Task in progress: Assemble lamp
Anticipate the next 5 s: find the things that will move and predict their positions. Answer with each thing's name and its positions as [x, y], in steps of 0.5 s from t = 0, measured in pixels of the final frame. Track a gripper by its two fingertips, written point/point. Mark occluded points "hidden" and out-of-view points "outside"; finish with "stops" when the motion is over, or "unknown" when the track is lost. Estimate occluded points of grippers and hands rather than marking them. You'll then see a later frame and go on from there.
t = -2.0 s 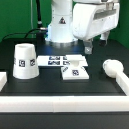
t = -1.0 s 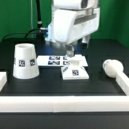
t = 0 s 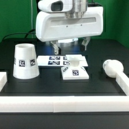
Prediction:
white lamp base: [75, 69] [75, 69] [75, 69] [75, 69] [75, 69] [75, 69] [76, 70] [82, 74] [94, 79] [106, 85] [113, 88]
gripper: [60, 53]/[80, 50] [60, 54]/[82, 53] [60, 56]/[81, 54] [65, 57]/[86, 55] [64, 60]/[85, 59] [66, 61]/[82, 60] [66, 62]/[82, 60] [73, 67]/[90, 65] [87, 73]/[105, 71] [100, 79]/[119, 77] [104, 82]/[124, 80]

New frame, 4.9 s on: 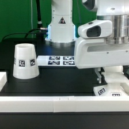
white light bulb: [113, 68] [108, 68] [102, 68] [96, 67] [89, 67] [83, 66] [79, 65] [75, 64] [70, 62] [66, 60] [61, 58]
gripper: [104, 82]/[124, 80] [101, 82]/[127, 80] [90, 67]/[114, 65] [81, 58]/[103, 57] [68, 58]/[91, 57] [67, 58]/[90, 57] [56, 58]/[78, 58] [53, 54]/[74, 54] [52, 52]/[72, 52] [47, 50]/[66, 52] [47, 49]/[66, 51]

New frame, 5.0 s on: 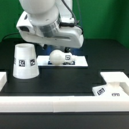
white light bulb: [61, 58] [60, 56] [60, 56] [60, 56] [60, 56] [61, 58] [64, 59] [65, 60] stops
gripper: [47, 49]/[66, 51] [48, 46]/[67, 48] [56, 44]/[75, 46] [55, 45]/[75, 46] [53, 46]/[72, 48] [52, 46]/[70, 49] [53, 47]/[71, 51] [59, 48]/[77, 53] [59, 49]/[76, 54] [57, 50]/[74, 55] [55, 52]/[71, 58]

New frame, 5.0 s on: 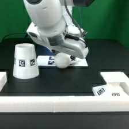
white light bulb: [66, 60] [66, 60] [64, 59] [63, 59] [64, 58] [74, 48] [80, 43] [83, 42] [90, 40] [95, 40] [103, 40]
gripper: [55, 52]/[71, 58] [55, 52]/[71, 57] [52, 53]/[69, 58] [52, 58]/[68, 63] [53, 59]/[66, 63] [61, 50]/[76, 54] [70, 45]/[86, 48] [76, 36]/[96, 36] [77, 42]/[97, 42] [83, 42]/[105, 41] [92, 38]/[113, 38]

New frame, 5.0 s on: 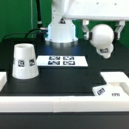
white lamp base: [113, 88] [113, 88] [113, 88] [113, 88] [113, 88] [113, 88] [112, 88] [111, 87] [110, 87] stops
white light bulb: [103, 40] [103, 41] [108, 44] [112, 47] [116, 49] [118, 50] [120, 52] [116, 56] [115, 57] [117, 57] [118, 57]
gripper: [92, 38]/[113, 38] [94, 39]/[113, 41] [98, 40]/[117, 41] [100, 35]/[117, 40] [114, 39]/[128, 45] [116, 41]/outside [116, 42]/[128, 48] [113, 46]/[125, 52] [110, 48]/[123, 53] [108, 48]/[124, 54] [119, 36]/outside

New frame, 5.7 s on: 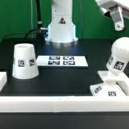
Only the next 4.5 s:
white lamp base: [110, 86] [110, 86] [110, 86] [110, 86] [108, 86] [103, 86] stops
white light bulb: [121, 57] [121, 57] [119, 57] [116, 57] [110, 57] [104, 56] [104, 56] [106, 57] stops
gripper: [123, 29]/outside [123, 41]/outside [121, 45]/outside [114, 50]/[128, 49] [112, 50]/[123, 50] [118, 51]/[118, 51] [119, 48]/[119, 48] [113, 39]/[123, 39] [101, 38]/[118, 39] [98, 46]/[115, 45]

